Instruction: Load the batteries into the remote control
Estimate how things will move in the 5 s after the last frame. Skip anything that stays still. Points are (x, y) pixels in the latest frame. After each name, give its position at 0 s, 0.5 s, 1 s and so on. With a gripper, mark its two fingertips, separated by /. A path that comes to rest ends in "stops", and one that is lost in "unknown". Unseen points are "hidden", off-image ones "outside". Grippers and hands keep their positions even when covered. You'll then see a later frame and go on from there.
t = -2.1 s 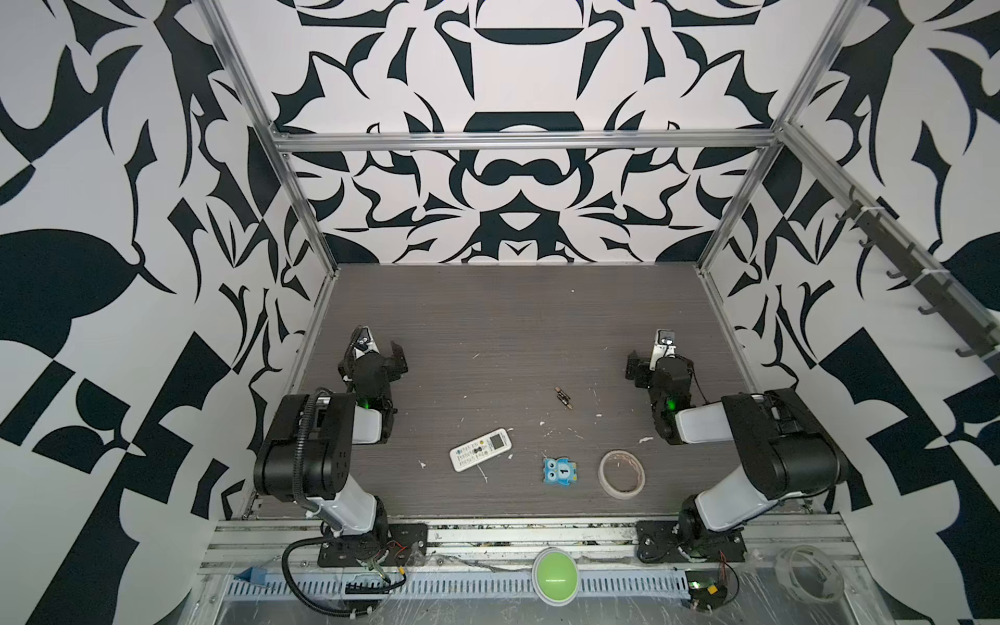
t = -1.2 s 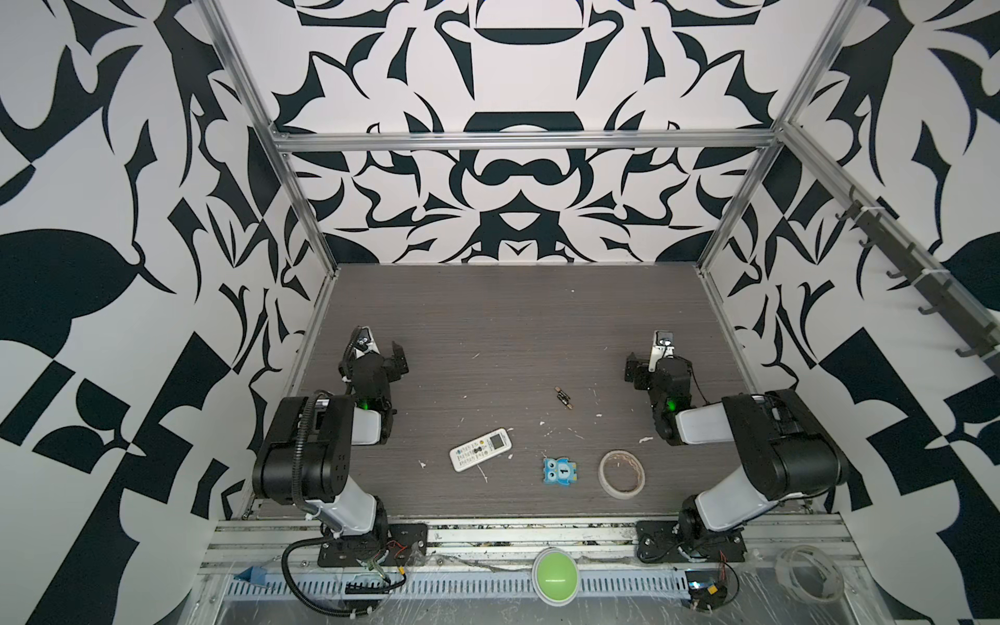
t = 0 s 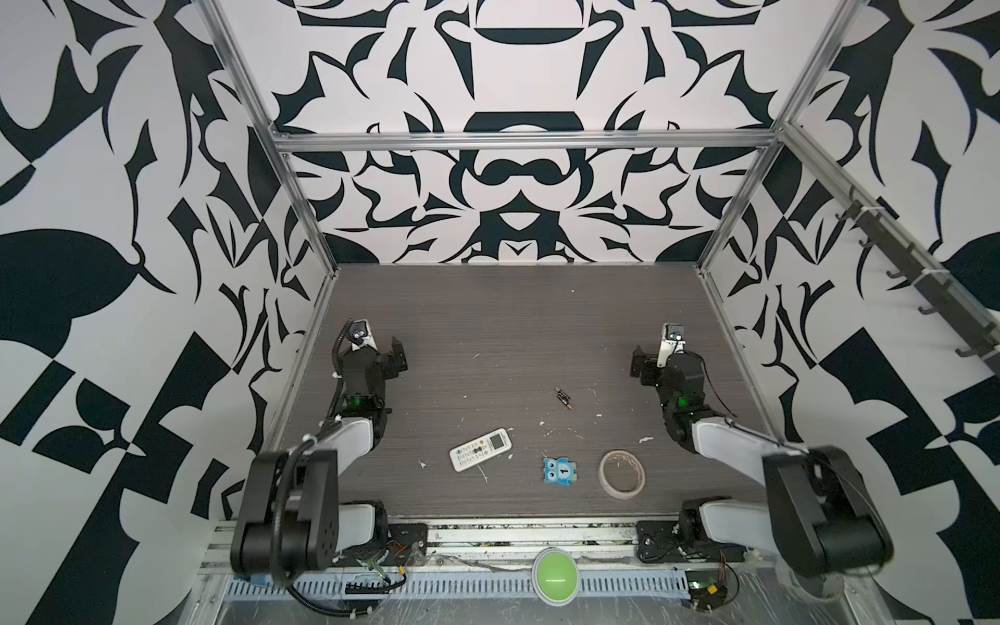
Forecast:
white remote control: (480, 450) (480, 450) (480, 450) (480, 450) (480, 450) (480, 439) (481, 423) (483, 408) (495, 399) (508, 390) (519, 382)
robot's left gripper: (352, 346)/(393, 338) (426, 358)/(465, 354) (468, 430)/(508, 439) (471, 434)/(510, 450) (470, 438)/(506, 457) (479, 437)/(507, 453) (486, 435)/(504, 446) (483, 378)/(502, 379) (514, 360)/(524, 368) (522, 359)/(527, 369) (522, 363)/(525, 374)
robot's right gripper: (638, 348)/(679, 351) (596, 357)/(637, 350) (569, 390)/(599, 378) (566, 396)/(594, 385) (568, 400)/(595, 388) (568, 400)/(595, 389) (570, 400)/(596, 389) (560, 403)/(577, 383) (535, 415)/(538, 383) (522, 419)/(522, 385) (510, 423)/(508, 394)

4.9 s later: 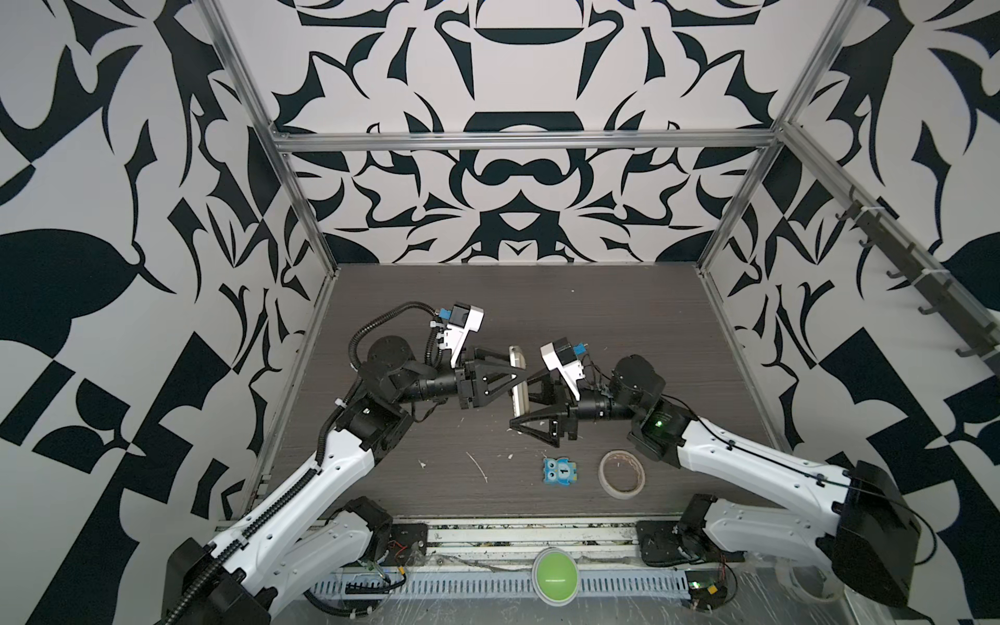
white remote control: (519, 383) (520, 377) (518, 369) (516, 368) (512, 369) (508, 372) (513, 387) (514, 401) (515, 405) stops
robot's left gripper: (522, 363)/(525, 374) (515, 354)/(525, 375) (495, 344)/(518, 350) (506, 346)/(523, 348) (512, 344)/(519, 345) (504, 350)/(511, 351) (513, 365)/(518, 367) (515, 379)/(519, 379) (517, 384)/(521, 383) stops
robot's right gripper: (511, 423)/(508, 392) (508, 416)/(507, 399) (514, 386)/(527, 370) (509, 390)/(524, 374) (508, 395)/(527, 372) (531, 418)/(548, 377) (536, 423)/(547, 382) (530, 426)/(537, 383) (522, 442)/(524, 400) stops

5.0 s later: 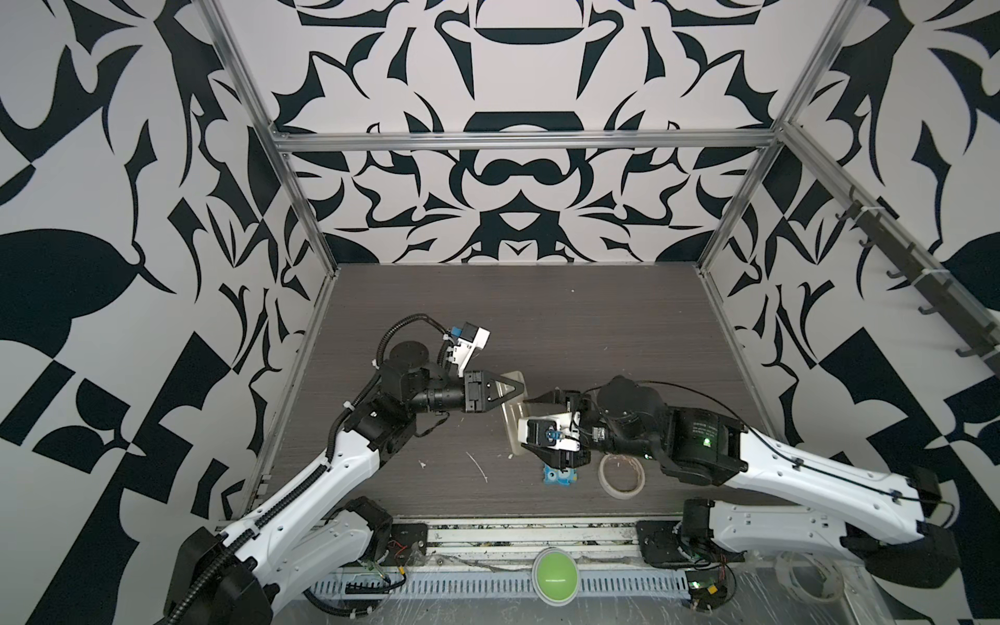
robot's right gripper: (523, 444)/(524, 403) (522, 444)/(524, 403) (522, 442)/(523, 401) (523, 434)/(526, 395) (523, 432)/(527, 395) (524, 430)/(527, 396) (524, 428)/(528, 394) (526, 421)/(532, 386) (524, 443)/(527, 408) stops

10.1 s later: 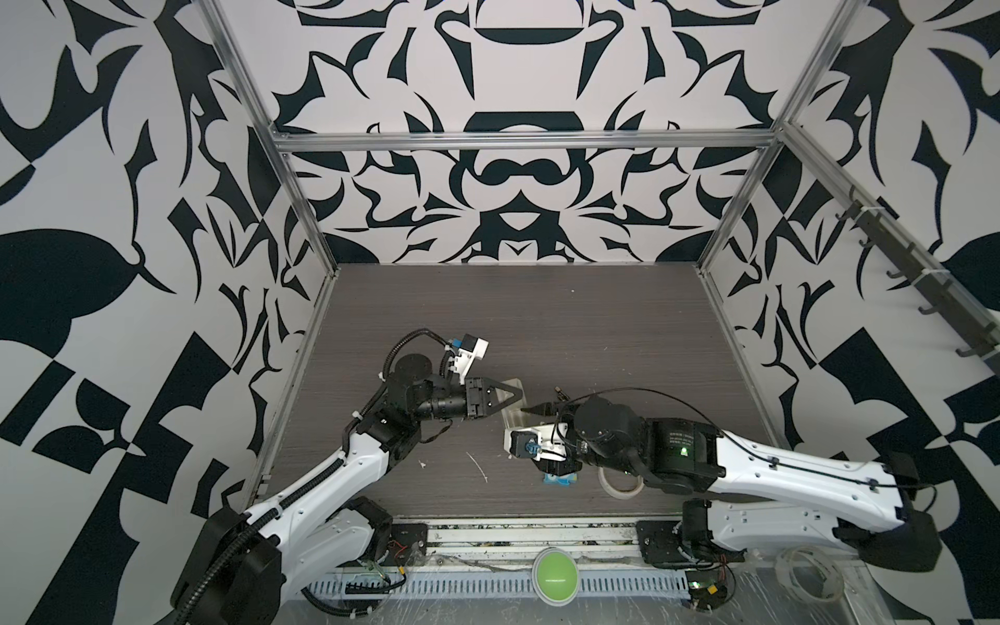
robot's right gripper: (521, 444)/(523, 410) (522, 446)/(524, 412) (521, 449)/(521, 414) (522, 441)/(523, 409) (521, 438)/(521, 407) (521, 434)/(521, 405) (514, 417)/(517, 391) (521, 439)/(522, 410) stops

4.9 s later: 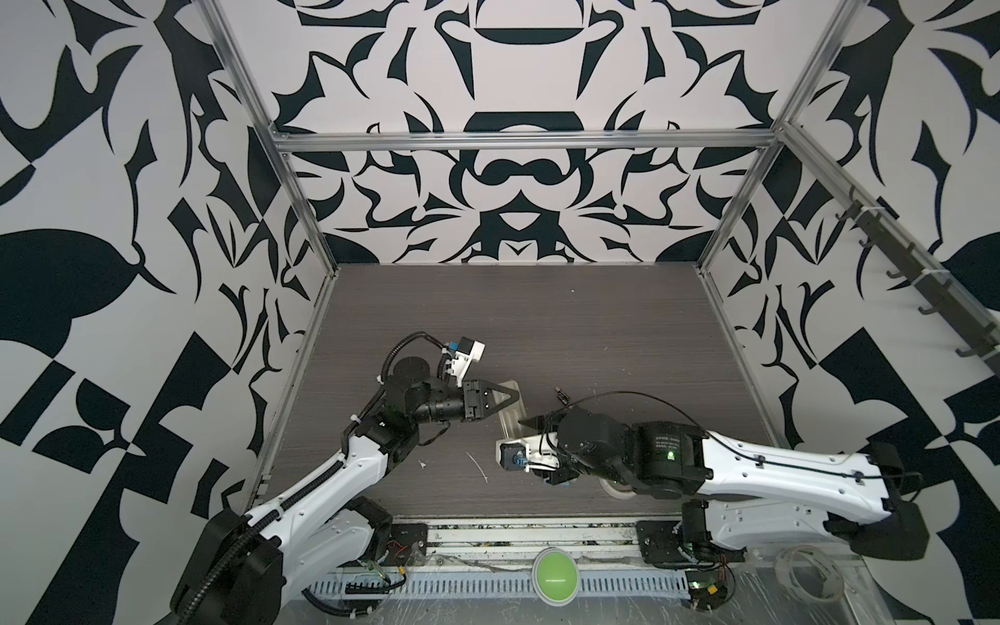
robot's right gripper: (521, 447)/(521, 420) (519, 445)/(519, 422) (519, 440)/(519, 417) (521, 436)/(522, 415) (521, 434)/(522, 415) (521, 433)/(522, 416) (520, 417)/(522, 401) (518, 447)/(518, 430) (514, 454)/(513, 437) (516, 454)/(515, 438) (515, 445)/(515, 433)

